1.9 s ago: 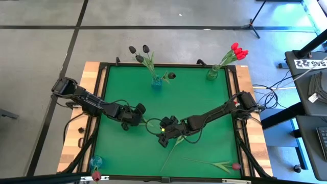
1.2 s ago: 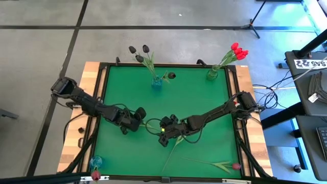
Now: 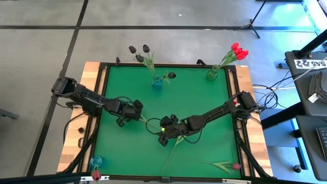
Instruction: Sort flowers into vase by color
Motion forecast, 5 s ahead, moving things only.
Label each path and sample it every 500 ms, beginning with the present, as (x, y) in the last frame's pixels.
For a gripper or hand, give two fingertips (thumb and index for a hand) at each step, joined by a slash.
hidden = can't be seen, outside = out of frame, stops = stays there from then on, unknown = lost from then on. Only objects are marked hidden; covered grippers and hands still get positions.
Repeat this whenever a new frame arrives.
pink tulip: (144, 120) (141, 117) (135, 110) (115, 113) (85, 129) (79, 139) (80, 145) (84, 149) (87, 151) (89, 152) (90, 150)
robot's left gripper: (133, 116)/(136, 113) (134, 110)/(134, 110) (138, 101)/(138, 101) (122, 107)/(122, 107) (79, 124)/(78, 124) (73, 133)/(73, 133) (74, 139)/(73, 139) (80, 146)/(80, 146) (89, 153)/(83, 154) (93, 151)/(86, 152) (97, 147)/(91, 150)
robot's right gripper: (156, 133)/(160, 126) (156, 133)/(160, 126) (156, 133)/(160, 127) (155, 136)/(158, 129) (150, 136)/(154, 129) (149, 136)/(153, 130) (149, 136)/(153, 131) (149, 137)/(153, 131) (150, 138)/(154, 133) (150, 139)/(154, 133) (151, 141)/(154, 135)

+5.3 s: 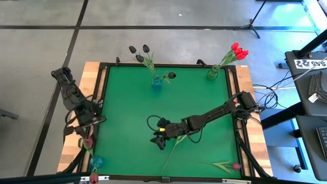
pink tulip: (177, 143) (177, 143) (177, 143) (177, 143) (177, 143) (177, 143) (174, 139) (160, 128) (155, 125) stops
robot's left gripper: (96, 141)/(89, 144) (110, 122)/(106, 126) (120, 104)/(120, 108) (126, 100)/(128, 103) (128, 99)/(129, 102) (128, 99)/(129, 102) (128, 101)/(129, 104) stops
robot's right gripper: (150, 140)/(154, 134) (149, 128)/(154, 123) (149, 120)/(154, 117) (165, 130)/(172, 129) (180, 138)/(188, 139) (179, 132)/(186, 135) (180, 130)/(180, 130) (151, 115)/(152, 115) (149, 115)/(152, 115) (157, 123)/(161, 123) (195, 163)/(200, 163)

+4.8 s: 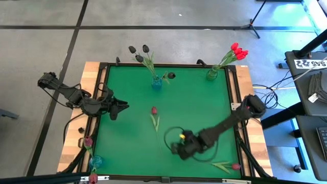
pink tulip: (216, 164) (216, 164) (216, 164) (211, 161) (184, 145) (172, 128) (174, 128) stops
robot's left gripper: (127, 103)/(129, 106) (127, 103)/(129, 106) (128, 104)/(129, 106) (128, 103)/(129, 106) (128, 106)/(129, 108) (128, 102)/(130, 104) (133, 109)/(136, 111) (141, 115)/(146, 116) (144, 116)/(149, 117) (145, 115)/(150, 116) (154, 116)/(159, 117)
robot's right gripper: (176, 149)/(181, 150) (218, 173)/(224, 169) (228, 167)/(231, 161) (225, 157)/(225, 156) (187, 130)/(187, 130) (177, 116)/(175, 115) (174, 113)/(169, 109) (169, 110)/(167, 103) (169, 113)/(167, 106) stops

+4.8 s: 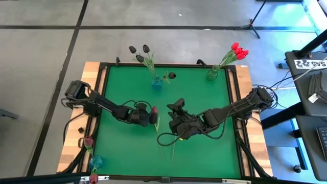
pink tulip: (157, 126) (157, 126) (156, 125) (156, 117) (119, 122) (77, 142) (73, 153) (84, 157) (81, 158) (82, 159) (87, 157)
robot's left gripper: (151, 117)/(156, 117) (156, 115)/(161, 115) (158, 115)/(159, 114) (160, 109)/(160, 109) (125, 121)/(124, 121) (67, 139)/(66, 139) (66, 156)/(65, 156) (83, 158)/(83, 158) (79, 157)/(78, 158) (80, 160)/(79, 160) (88, 159)/(87, 159)
robot's right gripper: (169, 113)/(168, 106) (169, 113)/(168, 106) (171, 111)/(172, 103) (177, 110)/(180, 100) (177, 118)/(178, 109) (175, 116)/(178, 106) (172, 125)/(174, 116) (170, 118)/(173, 110) stops

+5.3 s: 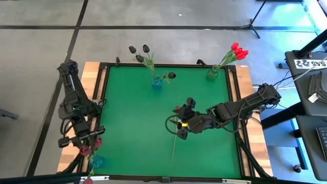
pink tulip: (89, 155) (90, 153) (90, 151) (89, 149) (87, 149) (86, 148) (87, 147) (86, 147) stops
robot's left gripper: (92, 154)/(87, 156) (92, 152)/(85, 155) (90, 146)/(84, 149) (90, 149)/(84, 153) (83, 150)/(76, 155) (85, 145)/(80, 150) (92, 141)/(88, 147) (97, 135)/(92, 141) (100, 132)/(95, 138) (114, 111)/(112, 117) (127, 101)/(129, 106)
robot's right gripper: (170, 120)/(173, 111) (172, 122)/(174, 113) (175, 121)/(177, 112) (174, 123)/(176, 114) (174, 122)/(177, 113) (174, 122)/(176, 113) (172, 117)/(175, 108) (170, 119)/(173, 110) (171, 121)/(173, 112) (170, 116)/(176, 110) (174, 118)/(181, 118)

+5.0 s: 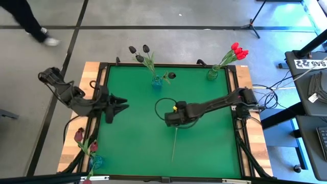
pink tulip: (176, 129) (176, 129) (172, 126) (159, 117) (150, 121) (147, 119) (144, 113) (139, 113) (101, 122) (71, 141) (69, 152)
human hand: outside outside outside (193, 1)/(195, 2) (230, 2)/(231, 5) (279, 7)/(281, 11) outside outside outside outside outside
robot's left gripper: (127, 101)/(129, 106) (125, 106)/(126, 111) (121, 112)/(120, 118) (128, 114)/(128, 120) (144, 122)/(141, 133) (150, 117)/(148, 128) (151, 111)/(151, 116) (151, 114)/(151, 114) (112, 124)/(112, 124) (72, 153)/(72, 153) (71, 159)/(70, 159)
robot's right gripper: (174, 118)/(181, 118) (174, 116)/(181, 117) (176, 117)/(177, 117) (156, 108)/(156, 108) (147, 119)/(147, 119) (143, 118)/(143, 118) (142, 110)/(142, 109) (142, 109)/(144, 105) (149, 112)/(156, 100) (154, 104)/(162, 94) (153, 99)/(162, 91)

